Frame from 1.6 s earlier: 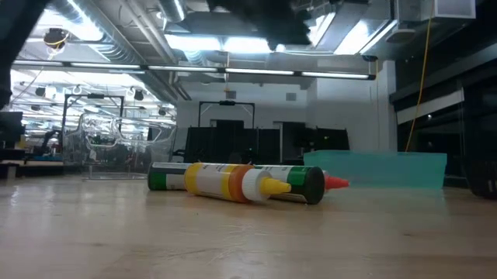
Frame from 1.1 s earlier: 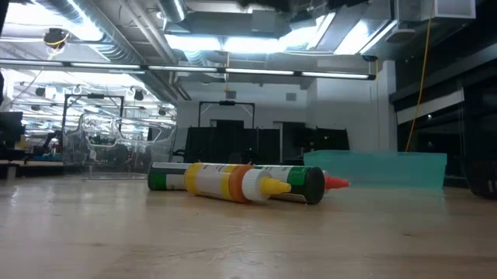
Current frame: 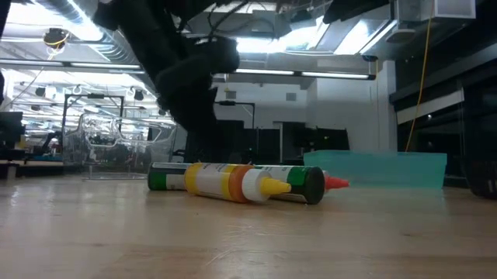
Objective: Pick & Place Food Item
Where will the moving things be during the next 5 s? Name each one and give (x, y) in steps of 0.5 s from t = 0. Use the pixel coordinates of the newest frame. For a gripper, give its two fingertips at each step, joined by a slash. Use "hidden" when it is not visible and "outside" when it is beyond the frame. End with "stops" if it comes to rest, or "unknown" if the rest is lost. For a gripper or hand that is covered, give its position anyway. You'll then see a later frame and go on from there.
green food coloring bottle: (197, 177) (195, 177) (193, 177) (206, 119) (175, 56) (140, 54) (134, 61) (174, 99) (214, 126) (230, 137) (238, 147)
robot's left gripper: (219, 154)/(222, 155) (215, 180)/(216, 185) (223, 179)/(224, 181) (240, 120)/(243, 121) (184, 30)/(188, 26) (141, 48)/(143, 45) (147, 35)/(144, 28) (196, 51)/(196, 43) (239, 98)/(242, 94) (255, 93)/(259, 89) (257, 116)/(261, 113)
robot's right gripper: (325, 20)/(338, 19) (325, 21)/(338, 21) (325, 22)/(337, 22) (325, 23)/(337, 23) (326, 24)/(338, 24) (326, 24)/(337, 24) (324, 28)/(336, 28) (324, 29)/(335, 29) stops

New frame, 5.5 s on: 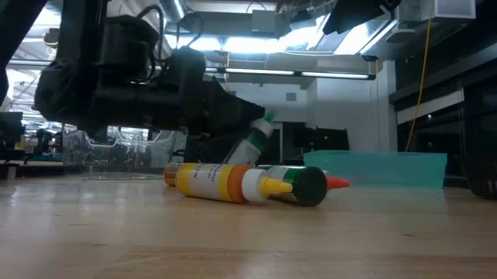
green food coloring bottle: (245, 153) (243, 165) (243, 165) (243, 166) (239, 168) (229, 171) (223, 173) (219, 175) stops
dark green food coloring bottle: (283, 184) (273, 184) stops
robot's left gripper: (261, 122)/(265, 115) (269, 98)/(269, 88) (276, 116)/(279, 115) (286, 150)/(287, 154) (291, 155)/(293, 157) (289, 166)/(290, 167) (291, 147)/(291, 147) (259, 144)/(260, 143) (259, 182)/(260, 183) (252, 185)/(253, 186) (266, 183)/(267, 183)

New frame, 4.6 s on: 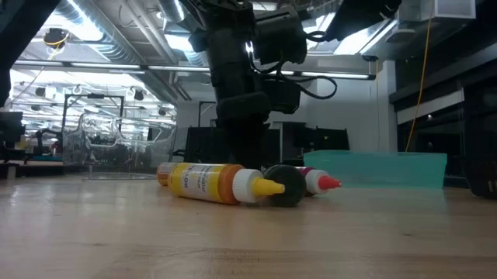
green food coloring bottle: (217, 177) (217, 177) (220, 176) (275, 149) (255, 105) (196, 54) (149, 69) (143, 89) (118, 105) (130, 117) (140, 133)
red food coloring bottle: (297, 181) (297, 181) (297, 181) (309, 181) stops
robot's left gripper: (254, 185)/(255, 186) (266, 183)/(267, 183) (262, 184)/(262, 184) (304, 113)/(304, 113) (271, 63)/(272, 63) (205, 16)/(206, 16) (158, 31)/(158, 31) (148, 52)/(148, 52) (121, 74)/(121, 73) (134, 87)/(134, 87) (153, 107)/(153, 107)
robot's right gripper: (326, 37)/(335, 38) (326, 37)/(335, 39) (326, 37)/(335, 39) (327, 37)/(335, 40) (323, 28)/(333, 29) (319, 25)/(330, 26) (318, 24)/(328, 26) (318, 25)/(328, 27) (315, 27)/(325, 29) stops

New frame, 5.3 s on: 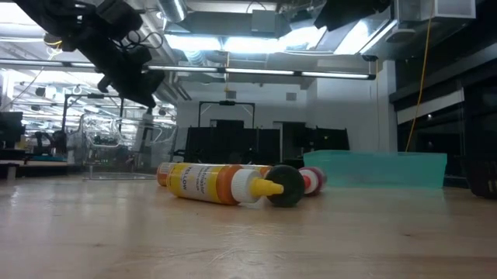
green food coloring bottle: (144, 134) (137, 138) (131, 142) (124, 146) (124, 149) (123, 152) stops
robot's left gripper: (155, 107)/(155, 107) (147, 98)/(148, 97) (128, 110)/(129, 110) (129, 117)/(129, 117) (133, 127)/(133, 127) (132, 131)/(138, 130) (131, 126)/(139, 125) (140, 93)/(147, 91) (162, 66)/(163, 61) (203, 89)/(199, 91) (217, 148)/(210, 152)

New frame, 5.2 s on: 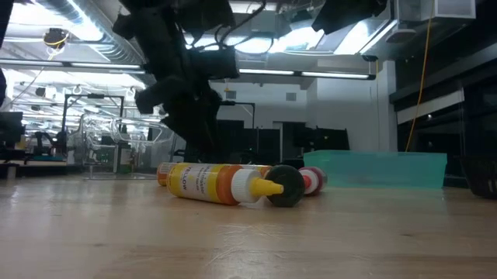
orange food coloring bottle: (196, 175) (196, 175) (196, 175) (196, 175) (192, 174) (186, 174) (180, 173) (171, 164) (165, 119) (160, 74) (137, 60)
robot's left gripper: (219, 155)/(213, 159) (236, 152)/(232, 157) (239, 176)/(235, 182) (239, 177)/(236, 181) (232, 182)/(229, 186) (221, 187)/(217, 191) (219, 188)/(217, 190) (225, 179)/(225, 180) (243, 98)/(243, 98) outside (152, 30)/(152, 30)

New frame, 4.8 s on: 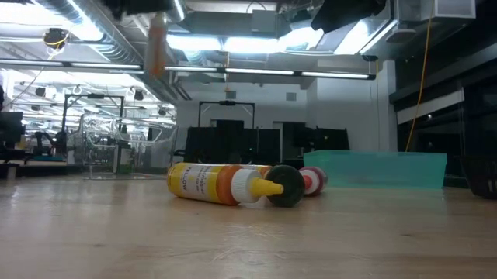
orange food coloring bottle: (156, 47) (109, 81) (101, 81) (95, 82) (109, 86) (120, 94) (121, 112) (125, 121) (128, 123) (133, 130) (136, 137)
robot's left gripper: (172, 8)/(172, 8) (130, 48)/(130, 48) (117, 48)/(117, 48) (106, 51)/(106, 51) (123, 54)/(123, 54) (127, 65)/(127, 65) (134, 83)/(135, 83) (141, 88)/(141, 88) (140, 89)/(141, 89) (149, 92)/(149, 92) (151, 103)/(151, 103)

